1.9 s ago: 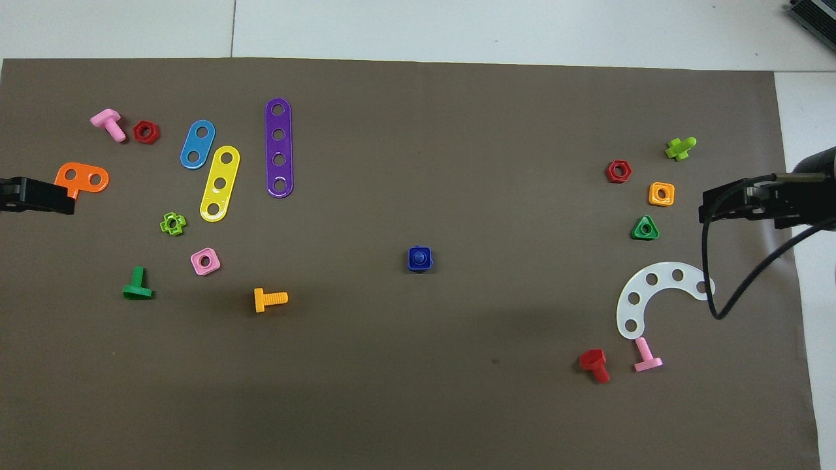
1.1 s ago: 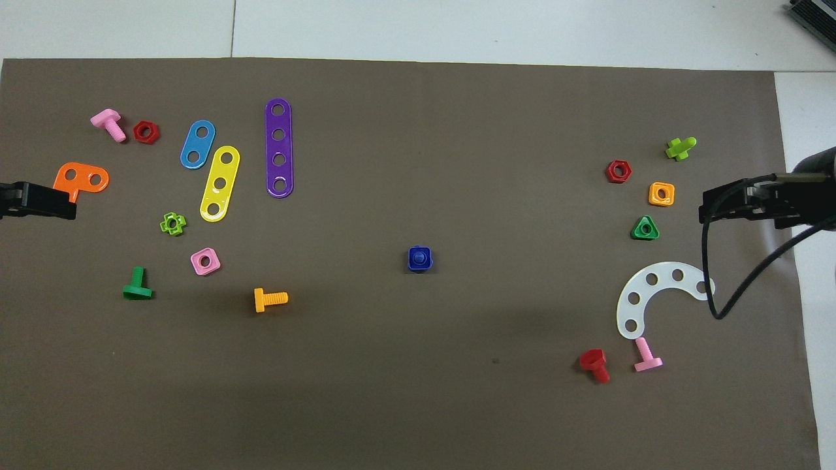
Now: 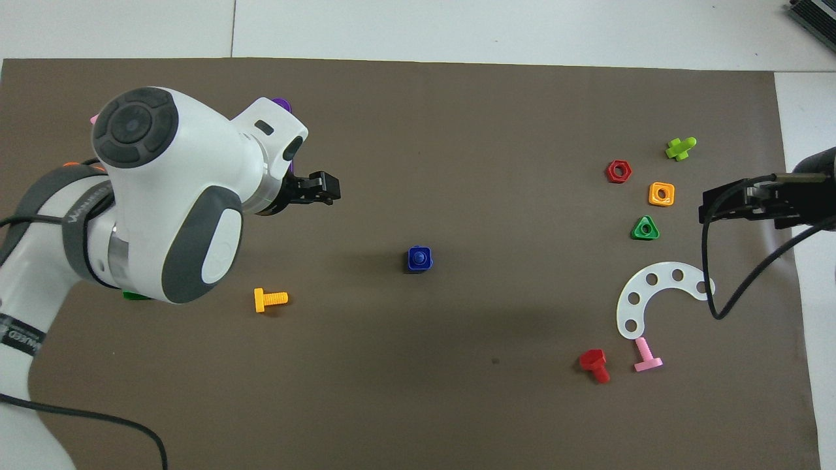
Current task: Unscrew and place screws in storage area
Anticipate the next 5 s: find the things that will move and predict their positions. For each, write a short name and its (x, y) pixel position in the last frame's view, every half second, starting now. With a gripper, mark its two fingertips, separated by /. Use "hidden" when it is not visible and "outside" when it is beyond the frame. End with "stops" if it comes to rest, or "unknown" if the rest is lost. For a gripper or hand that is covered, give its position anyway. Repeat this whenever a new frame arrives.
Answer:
blue square nut: (419, 259) (419, 259) (419, 259) hidden hidden (381, 226) (270, 219) (263, 224) (259, 234) stops
robot's left gripper: (365, 200)/(318, 209) (432, 225)/(393, 230) (431, 244)/(396, 245) (428, 251)/(402, 252) (426, 247)/(403, 248) (350, 202)/(327, 207) (270, 208)/(248, 209) (267, 228)/(241, 229) (221, 213)/(174, 217) (123, 249)/(74, 260) (112, 291)/(64, 302)
robot's right gripper: (777, 219)/(705, 214) (777, 219)/(705, 214) (777, 219)/(705, 214) (777, 219)/(705, 214) (777, 219)/(705, 214) (774, 224)/(703, 220) (759, 224)/(688, 222) (639, 227)/(575, 224) (520, 232)/(465, 228) (457, 241)/(411, 239) (439, 249)/(399, 249)

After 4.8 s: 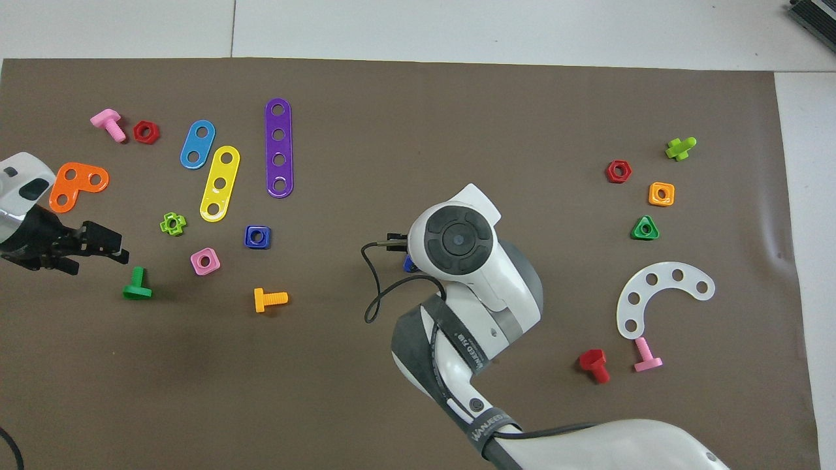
blue triangular-head screw: (415, 260) hidden hidden hidden (491, 219) (556, 222) (607, 223) (597, 219) stops
robot's left gripper: (116, 282)/(68, 293) (81, 293)/(28, 305) (6, 242)/outside (31, 225)/outside (32, 218)/outside (63, 203)/outside (60, 203)/outside (71, 218)/outside (42, 201)/outside (43, 202)/outside (45, 206)/outside
robot's right gripper: (439, 248)/(398, 248) (434, 253)/(398, 253) (423, 253)/(411, 253) (441, 237)/(432, 236) (532, 206)/(523, 204) (598, 207)/(588, 207) (614, 213)/(604, 212) (617, 209)/(594, 208) (663, 194)/(610, 190) (738, 196)/(671, 187) (779, 211)/(705, 200)

